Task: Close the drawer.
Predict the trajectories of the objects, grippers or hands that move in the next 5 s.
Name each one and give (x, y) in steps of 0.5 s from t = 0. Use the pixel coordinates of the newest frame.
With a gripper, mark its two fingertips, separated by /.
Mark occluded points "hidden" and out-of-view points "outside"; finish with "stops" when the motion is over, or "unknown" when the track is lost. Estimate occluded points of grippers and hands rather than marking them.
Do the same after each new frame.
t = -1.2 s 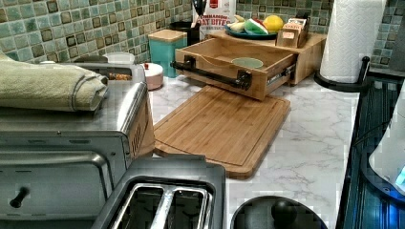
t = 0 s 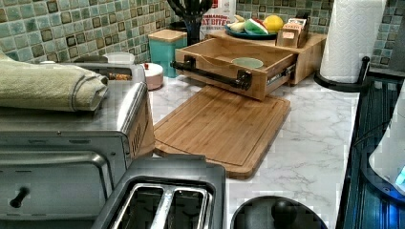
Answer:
wooden drawer with black handle: (235, 67) (235, 67) (235, 67) (235, 67) (235, 67) (235, 67) (244, 63) (254, 58) (262, 54) stops
black robot gripper: (192, 29)/(195, 28) (192, 63)/(196, 61) (193, 82)/(197, 81) (194, 84)/(198, 83) (195, 85)/(198, 84) (195, 87)/(199, 86) (208, 81)/(211, 80) (223, 73)/(226, 72) (233, 67)/(237, 66) (237, 66)/(240, 65) (237, 66)/(240, 65)

